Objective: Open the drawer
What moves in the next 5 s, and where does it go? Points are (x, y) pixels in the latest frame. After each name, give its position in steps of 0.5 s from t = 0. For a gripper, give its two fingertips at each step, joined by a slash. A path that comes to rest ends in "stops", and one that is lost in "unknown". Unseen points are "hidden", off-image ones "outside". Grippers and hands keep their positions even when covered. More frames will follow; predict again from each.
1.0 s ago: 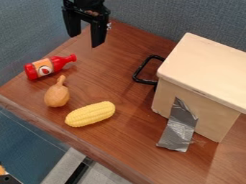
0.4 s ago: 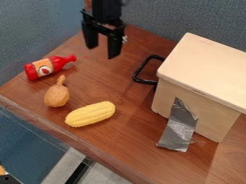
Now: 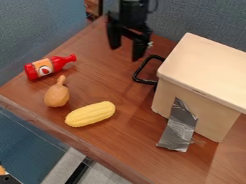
wooden drawer with red front and black handle: (197, 87) (197, 87) (197, 87) (197, 87) (197, 87) (197, 87) (197, 87) (190, 84) (175, 78) (168, 74) (161, 71)
black robot gripper: (115, 49)/(136, 61) (120, 55)/(144, 66) (123, 59)/(149, 69) (127, 60)/(152, 70) (126, 65)/(151, 74) (127, 71)/(148, 79) (135, 76)/(142, 78) (128, 73)/(134, 75) (113, 68)/(120, 70) (108, 64)/(115, 66) (103, 60)/(110, 61)

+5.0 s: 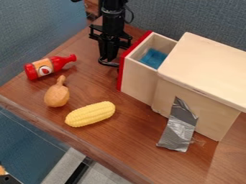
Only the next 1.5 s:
wooden drawer with red front and black handle: (161, 71) (160, 70) (155, 68) (151, 68)
black robot gripper: (103, 60)/(110, 61) (102, 58)/(109, 60) (98, 56)/(104, 58) (92, 57)/(99, 59)

